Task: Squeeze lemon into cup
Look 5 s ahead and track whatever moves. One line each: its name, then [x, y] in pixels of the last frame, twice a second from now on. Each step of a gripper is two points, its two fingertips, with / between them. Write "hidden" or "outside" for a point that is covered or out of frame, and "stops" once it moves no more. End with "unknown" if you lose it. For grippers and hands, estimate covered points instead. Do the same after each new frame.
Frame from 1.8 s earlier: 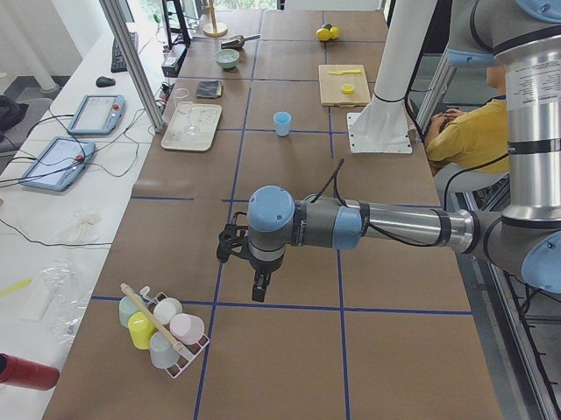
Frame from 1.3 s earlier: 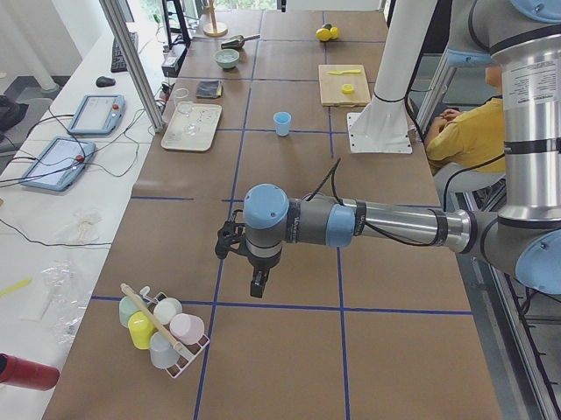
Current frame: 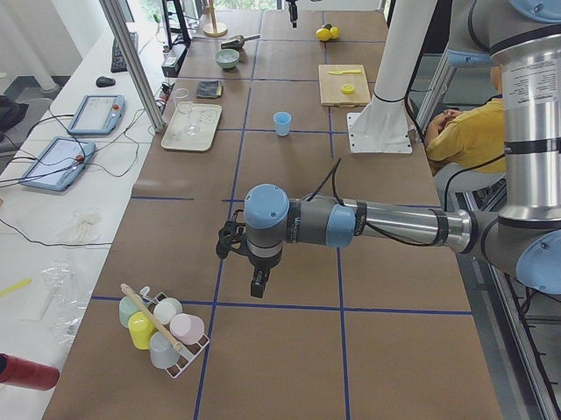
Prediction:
lemon slice: [348, 87] [348, 87] [348, 87] [348, 87] [348, 87] [348, 87] [348, 87] [348, 87] [346, 87] [339, 88] [327, 91]
robot's right gripper: [294, 29]/[292, 24] [310, 59]/[309, 52] [340, 79]/[340, 72] [352, 87]/[352, 79] [352, 92]/[352, 83] [350, 93]/[350, 84] [348, 93]/[348, 85] [347, 93]/[347, 86] [344, 92]/[345, 86] [341, 88]/[342, 83] [336, 88]/[337, 83]

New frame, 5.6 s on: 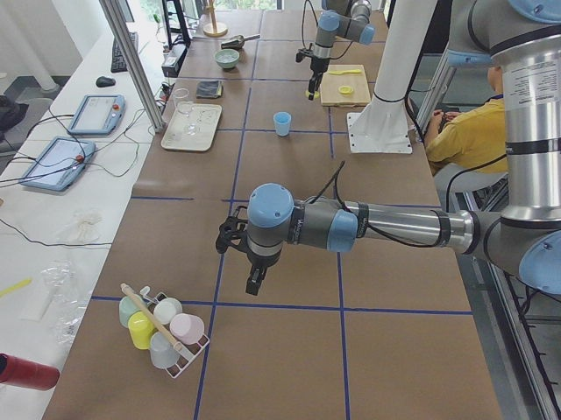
lemon slice: [312, 94] [293, 105] [287, 109] [286, 111] hidden hidden hidden hidden hidden hidden hidden
robot's left gripper: [254, 289]/[266, 259] [254, 288]/[265, 258] [254, 287]/[265, 258] [254, 287]/[265, 258] [254, 287]/[265, 257] [254, 287]/[265, 257] [255, 286]/[267, 256] [254, 266]/[266, 239] [255, 244]/[263, 220] [256, 239]/[261, 218] [257, 240]/[261, 221]
robot's right gripper: [311, 100]/[314, 95] [289, 111]/[294, 106] [285, 116]/[290, 111] [282, 118]/[288, 113] [281, 119]/[287, 114] [280, 119]/[287, 112] [279, 113]/[287, 106] [283, 86]/[291, 81] [287, 74]/[293, 67] [290, 65]/[295, 58] [291, 63]/[296, 57]

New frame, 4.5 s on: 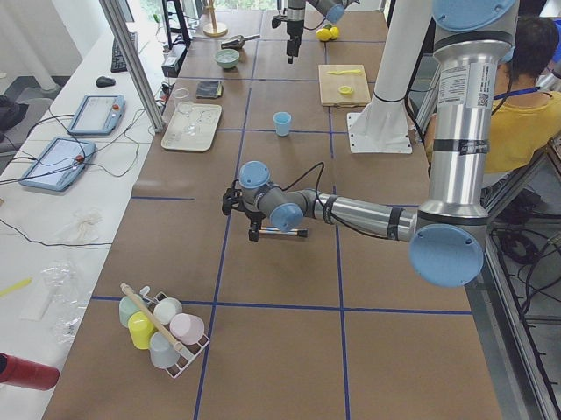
metal muddler with black tip: [279, 231] [279, 231] [278, 230] [277, 227] [276, 201] [274, 160] [272, 128] [271, 110] [272, 96] [273, 85] [276, 91]
robot's left gripper: [256, 239]/[261, 218] [257, 240]/[261, 221] [258, 241]/[261, 225] [259, 234]/[260, 228] [254, 202]/[256, 197] [250, 151]/[253, 147] [253, 121]/[257, 116] [253, 103]/[255, 98] [255, 90]/[258, 85] [259, 74]/[261, 69] [258, 76]/[260, 70]

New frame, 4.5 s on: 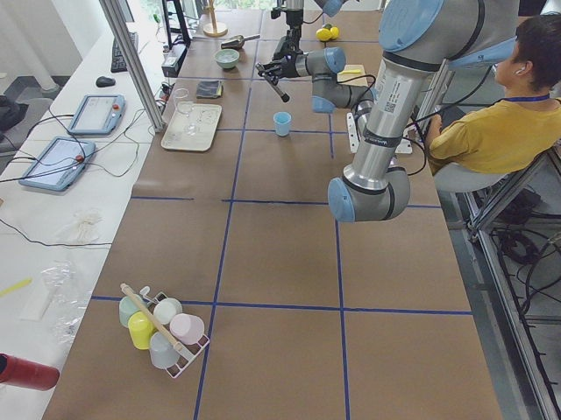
metal muddler with black tip: [273, 85] [276, 91] [278, 97] [280, 100] [281, 99] [279, 98] [277, 99] [276, 102] [275, 104] [277, 107] [278, 110]
robot's left gripper: [259, 74]/[261, 69] [258, 76]/[260, 70] [265, 87]/[267, 81] [271, 89]/[273, 84] [272, 87]/[274, 82] [271, 86]/[273, 82] [268, 87]/[270, 82] [267, 89]/[269, 84] [267, 94]/[269, 90] [269, 101]/[270, 97] [272, 102]/[274, 98]

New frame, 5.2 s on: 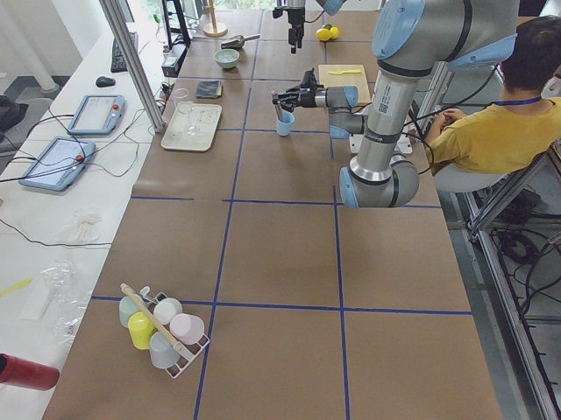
metal muddler with black tip: [279, 111] [277, 90] [274, 83] [272, 105] [269, 127] [270, 157] [272, 194] [275, 232] [277, 232] stops
robot's left gripper: [273, 102]/[274, 98] [272, 85]/[274, 81] [267, 60]/[270, 56] [267, 85]/[271, 82] [259, 108]/[263, 105] [250, 151]/[254, 147] [257, 200]/[262, 195] [255, 233]/[258, 227] [251, 237]/[252, 231] [258, 235]/[259, 229] [259, 237]/[261, 231]

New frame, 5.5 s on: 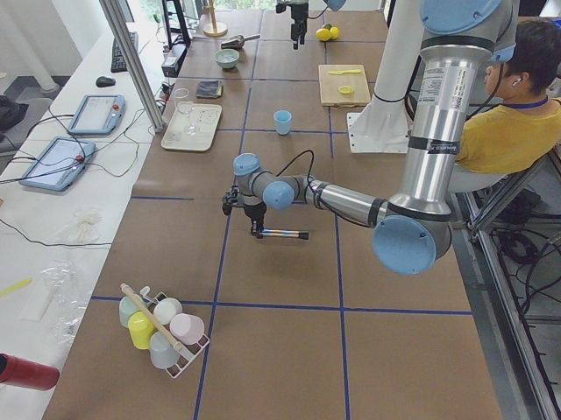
robot's left gripper: [260, 238]/[261, 232] [261, 238]/[262, 232] [259, 240]/[262, 224] [248, 224]/[253, 206] [228, 234]/[240, 212] [230, 286]/[245, 259] [237, 319]/[249, 287] [244, 321]/[254, 288] [246, 322]/[256, 289] [252, 324]/[261, 291] [251, 322]/[260, 289]
robot's right gripper: [295, 51]/[301, 46] [295, 51]/[301, 46] [295, 51]/[301, 46] [295, 50]/[301, 45] [294, 44]/[299, 39] [291, 27]/[292, 22] [290, 18]/[290, 11] stops

